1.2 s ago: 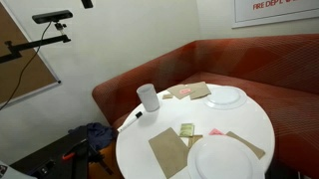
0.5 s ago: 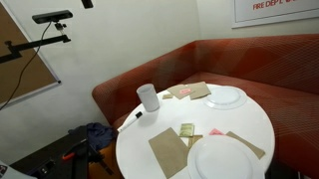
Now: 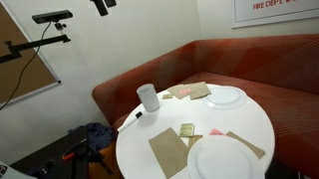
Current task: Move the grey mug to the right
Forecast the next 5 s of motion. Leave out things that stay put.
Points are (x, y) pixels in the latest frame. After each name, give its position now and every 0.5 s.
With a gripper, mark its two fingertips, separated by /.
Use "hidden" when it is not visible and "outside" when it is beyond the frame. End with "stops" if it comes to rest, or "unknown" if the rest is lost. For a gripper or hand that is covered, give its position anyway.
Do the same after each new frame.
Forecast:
grey mug: (148, 97) (148, 97) (148, 97) (148, 97) (148, 97) (148, 97) (148, 97) (148, 97) (149, 97) (150, 97) (160, 95)
gripper: (114, 7)/(106, 15) (129, 36)/(119, 38) (132, 56)/(124, 54) (139, 72)/(132, 69) (146, 84)/(138, 79) (152, 88)/(144, 83) (156, 93)/(148, 88) (155, 99)/(149, 95) (153, 99)/(152, 98) (154, 98)/(153, 98) (164, 97)/(163, 96)

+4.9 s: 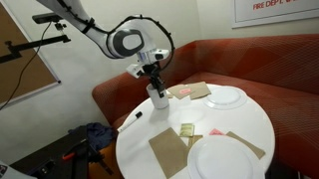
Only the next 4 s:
grey mug: (158, 95) (169, 95) (177, 95) (185, 95) stops
gripper: (162, 97)/(161, 96) (174, 96)/(173, 95) (185, 97)/(184, 96) (191, 100)/(189, 98) (195, 103)/(188, 98) (198, 87)/(187, 81) (190, 66)/(178, 62) (170, 53)/(155, 49) (156, 50)/(141, 47)

